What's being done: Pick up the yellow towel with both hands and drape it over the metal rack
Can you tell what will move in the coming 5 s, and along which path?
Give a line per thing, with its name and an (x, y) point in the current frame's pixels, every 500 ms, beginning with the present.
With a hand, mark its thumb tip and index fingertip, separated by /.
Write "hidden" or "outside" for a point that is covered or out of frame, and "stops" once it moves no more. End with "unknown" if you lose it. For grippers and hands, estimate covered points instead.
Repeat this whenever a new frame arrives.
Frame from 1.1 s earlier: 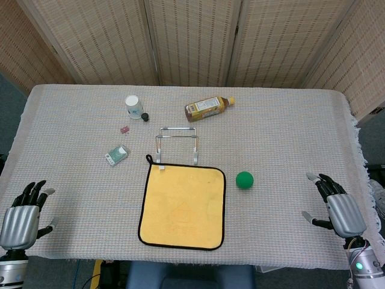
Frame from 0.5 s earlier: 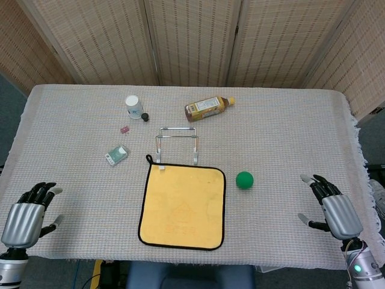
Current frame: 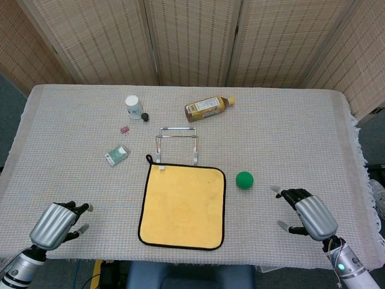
left robot hand: (87, 225)/(91, 209) (117, 237)/(125, 223) (133, 242)/(142, 230) (143, 244)/(152, 233) (143, 244)/(152, 232) (146, 238)/(152, 229) (149, 236)/(154, 229) stops
right robot hand: (279, 223)/(272, 188) (263, 227)/(252, 198) (258, 228)/(246, 203) (256, 230)/(244, 205) (256, 230)/(244, 205) (257, 229)/(245, 205) (255, 231)/(243, 208) (239, 241)/(227, 224) (223, 244)/(213, 236) (215, 242)/(207, 237) (212, 240)/(205, 236)

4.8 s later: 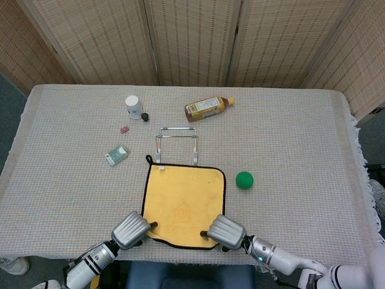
yellow towel with black backing: (183, 205) (183, 204) (183, 193) (180, 173) (179, 152) (176, 137) (174, 132) (171, 131) (172, 143) (173, 146) (173, 146)
left robot hand: (149, 235)/(153, 229) (148, 233)/(152, 227) (146, 211)/(150, 203) (146, 169)/(149, 159) (144, 134)/(145, 121) (144, 113)/(143, 103) (140, 108)/(138, 98) (138, 105)/(135, 95) (141, 111)/(140, 86) (141, 118)/(135, 82) (123, 134)/(116, 97)
right robot hand: (212, 241)/(205, 237) (211, 239)/(205, 235) (211, 220)/(203, 213) (209, 181)/(204, 173) (206, 150)/(203, 141) (204, 131)/(202, 121) (203, 123)/(200, 114) (200, 118)/(197, 110) (201, 118)/(190, 89) (210, 122)/(197, 85) (234, 145)/(223, 114)

